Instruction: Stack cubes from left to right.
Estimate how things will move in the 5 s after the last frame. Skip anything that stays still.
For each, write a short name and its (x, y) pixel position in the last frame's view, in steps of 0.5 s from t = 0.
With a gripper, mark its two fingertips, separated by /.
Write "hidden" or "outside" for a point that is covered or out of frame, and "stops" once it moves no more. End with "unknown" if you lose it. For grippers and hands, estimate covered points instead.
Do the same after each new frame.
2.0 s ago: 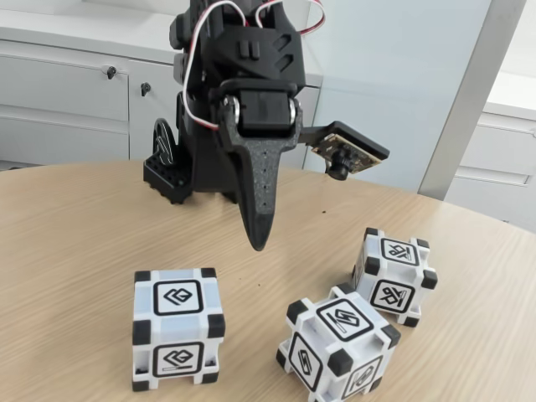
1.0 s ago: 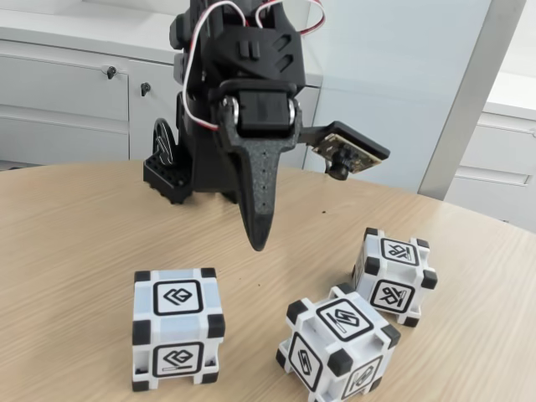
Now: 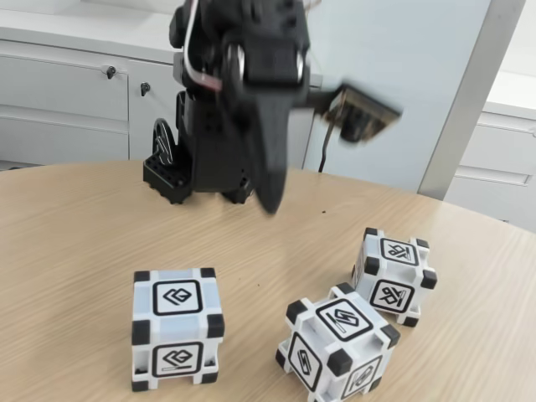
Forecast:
white cube with crossed-loop symbol: (394, 276) (394, 276) (394, 276) (394, 276) (394, 276) (394, 276) (394, 276) (394, 276) (394, 276) (392, 276) (387, 268)
black robot gripper: (269, 209)/(272, 212) (338, 116)/(357, 98) (430, 39)/(441, 39) (394, 215)/(533, 206) (398, 244)/(534, 249) (358, 229)/(480, 251) (348, 226)/(470, 239) (343, 245)/(461, 259) (338, 267)/(450, 288) (345, 269)/(435, 293) (349, 263)/(422, 290)

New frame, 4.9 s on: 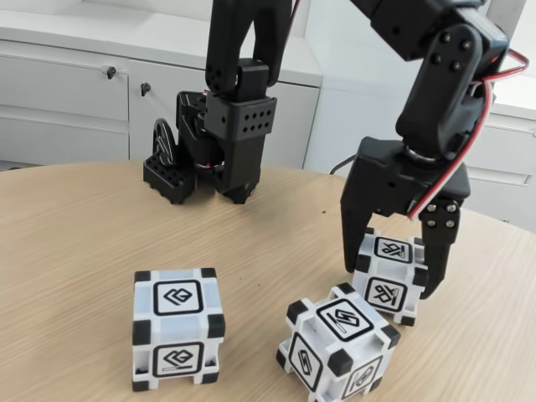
white cube with crossed-loop symbol: (390, 276) (373, 238) (356, 201) (230, 203) (187, 210) (171, 226) (169, 257) (171, 267) (174, 268) stops
black robot gripper: (351, 271)/(424, 297) (339, 232)/(414, 263) (327, 193)/(404, 229) (220, 207)/(253, 241) (185, 218)/(198, 250) (173, 235)/(180, 269) (172, 264)/(181, 307) (172, 245)/(204, 289) (241, 215)/(356, 225) (287, 225)/(444, 242) (290, 289)/(434, 351)

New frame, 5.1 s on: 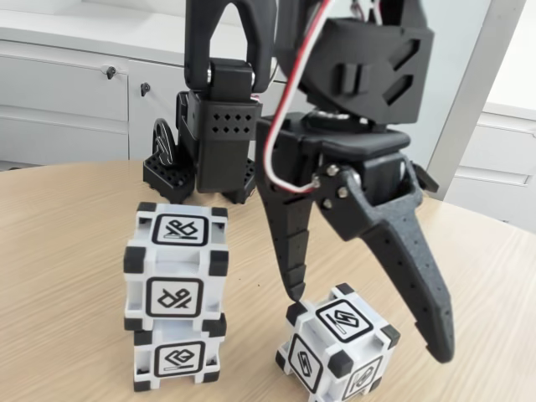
white cube with S-shaped symbol: (338, 346) (338, 348) (338, 348) (333, 335) (365, 244) (320, 117) (191, 69) (186, 141) (174, 176) (169, 191) (169, 192)
black robot gripper: (296, 300)/(445, 360) (295, 302)/(437, 371) (286, 338)/(372, 400) (287, 315)/(355, 381) (308, 225)/(389, 272) (275, 112)/(324, 122) (189, 71)/(154, 71) (182, 142)/(156, 169) (174, 172)/(149, 204) (173, 176)/(150, 208) (184, 48)/(166, 70)

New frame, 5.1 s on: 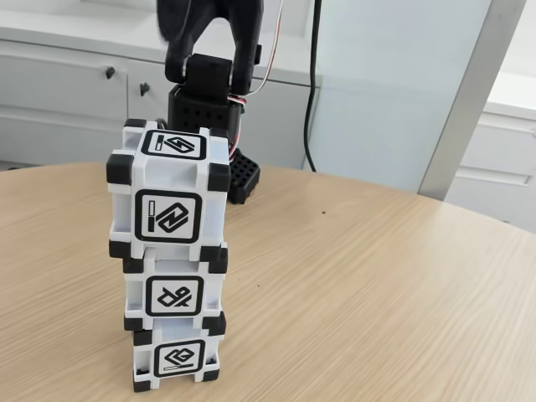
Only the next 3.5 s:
black robot gripper: (186, 21)/(170, 40) (307, 6)/(320, 20) outside outside (335, 102)/(345, 104) (308, 242)/(314, 242) (280, 250)/(285, 249) (279, 250)/(285, 249)

